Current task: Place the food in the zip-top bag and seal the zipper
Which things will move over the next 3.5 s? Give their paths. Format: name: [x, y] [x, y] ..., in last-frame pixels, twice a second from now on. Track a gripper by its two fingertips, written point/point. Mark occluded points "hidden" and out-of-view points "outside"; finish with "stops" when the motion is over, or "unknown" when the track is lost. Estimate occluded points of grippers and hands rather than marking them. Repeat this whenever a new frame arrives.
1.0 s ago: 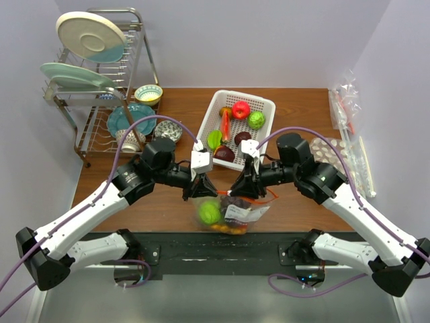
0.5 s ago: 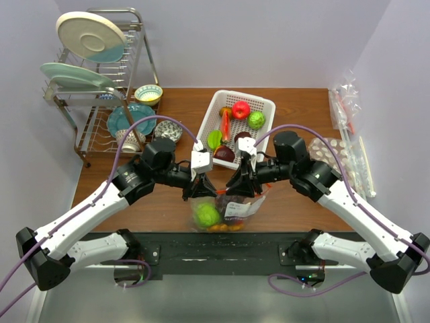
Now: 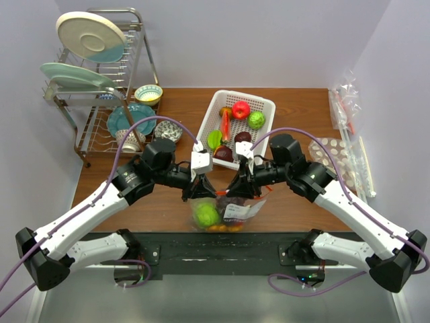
clear zip-top bag of toy food: [226, 211] [225, 210] [218, 199] [216, 195] [212, 187] [214, 181] stops
robot's left gripper: [217, 194]/[217, 194] [212, 187]/[212, 187] [202, 172]/[202, 172] [196, 169]/[196, 169] [196, 160]/[197, 160] [177, 137]/[200, 149] [155, 152]/[179, 164] [154, 156]/[177, 168]
robot's right gripper: [226, 195]/[226, 191] [228, 190]/[228, 190] [243, 186]/[243, 186] [255, 185]/[255, 185] [247, 171]/[249, 170] [242, 153]/[266, 144] [260, 159]/[284, 155] [257, 169]/[279, 165]

